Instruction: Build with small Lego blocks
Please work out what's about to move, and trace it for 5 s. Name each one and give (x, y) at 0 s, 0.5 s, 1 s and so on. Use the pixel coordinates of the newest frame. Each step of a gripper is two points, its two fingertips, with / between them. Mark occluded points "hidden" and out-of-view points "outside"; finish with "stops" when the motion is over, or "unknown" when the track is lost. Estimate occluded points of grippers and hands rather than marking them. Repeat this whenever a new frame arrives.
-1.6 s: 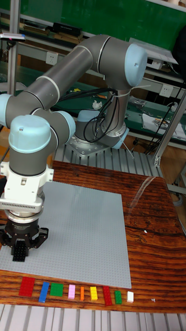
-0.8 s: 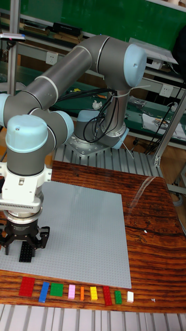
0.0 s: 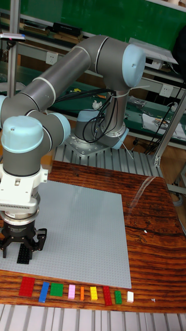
black Lego plate: (24, 254) (23, 253) (22, 253) (21, 253) (20, 253) (20, 253) (20, 253) (21, 253) (25, 254) stops
black two-finger gripper: (4, 257)/(31, 259) (4, 257)/(30, 259) (5, 257)/(28, 259) (10, 258)/(22, 260) (13, 259)/(18, 260) (13, 257)/(16, 257) (10, 257)/(12, 257) (8, 257)/(10, 258) (10, 258)/(12, 259) (10, 257)/(13, 258) (9, 254)/(12, 254)

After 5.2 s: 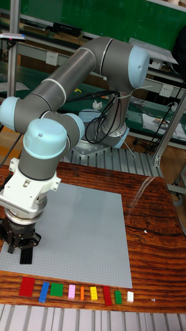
black two-finger gripper: (9, 252)/(12, 253) (18, 255)/(20, 256) (26, 258)/(29, 259) (35, 261)/(37, 262) (35, 264)/(37, 265) (34, 266)/(37, 267) (34, 266)/(36, 267) (33, 266)/(35, 267) (32, 265)/(35, 266) (31, 265)/(34, 266) (31, 264)/(33, 265)

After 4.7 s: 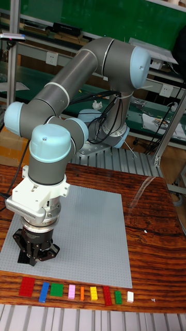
black two-finger gripper: (31, 264)/(34, 266) (31, 264)/(33, 265) (30, 264)/(33, 265) (30, 264)/(33, 265) (30, 260)/(33, 261) (30, 256)/(32, 257) (28, 252)/(31, 254) (27, 249)/(29, 250) (27, 250)/(29, 251) (24, 252)/(27, 253) (23, 254)/(26, 255)

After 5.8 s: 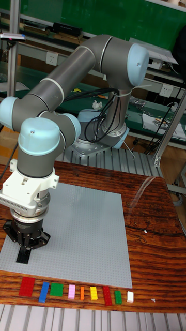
black Lego plate: (24, 253) (24, 254) (23, 255) (23, 255) (23, 256) (23, 256) (22, 256) (20, 257) (18, 257) stops
black two-finger gripper: (23, 254)/(26, 255) (23, 254)/(25, 255) (22, 255)/(25, 256) (22, 256)/(25, 257) (22, 256)/(25, 257) (22, 257)/(25, 258) (21, 257)/(24, 258) (17, 257)/(19, 258) (14, 256)/(16, 256) (14, 254)/(16, 254) (14, 256)/(17, 256)

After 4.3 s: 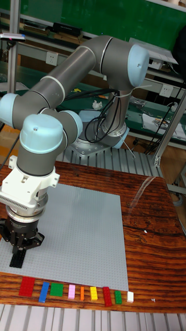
black two-finger gripper: (13, 253)/(16, 254) (14, 255)/(17, 256) (15, 257)/(17, 258) (17, 265)/(20, 266) (20, 274)/(23, 274) (21, 278)/(26, 279) (19, 279)/(30, 280) (12, 280)/(37, 283) (6, 283)/(39, 287) (7, 286)/(37, 289) (8, 286)/(36, 290)

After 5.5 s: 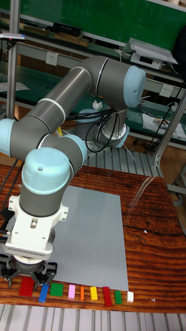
wide red Lego plate: (27, 287) (27, 287) (25, 287) (22, 287) (20, 287) (18, 286) (17, 286) (22, 278) (29, 268) (33, 260) (33, 257)
black two-finger gripper: (10, 287)/(35, 290) (12, 287)/(35, 290) (12, 287)/(33, 290) (11, 288)/(30, 291) (11, 288)/(27, 291) (10, 288)/(26, 291) (9, 288)/(24, 292) (14, 280)/(29, 283) (21, 269)/(36, 273) (25, 262)/(40, 265) (26, 259)/(40, 261)

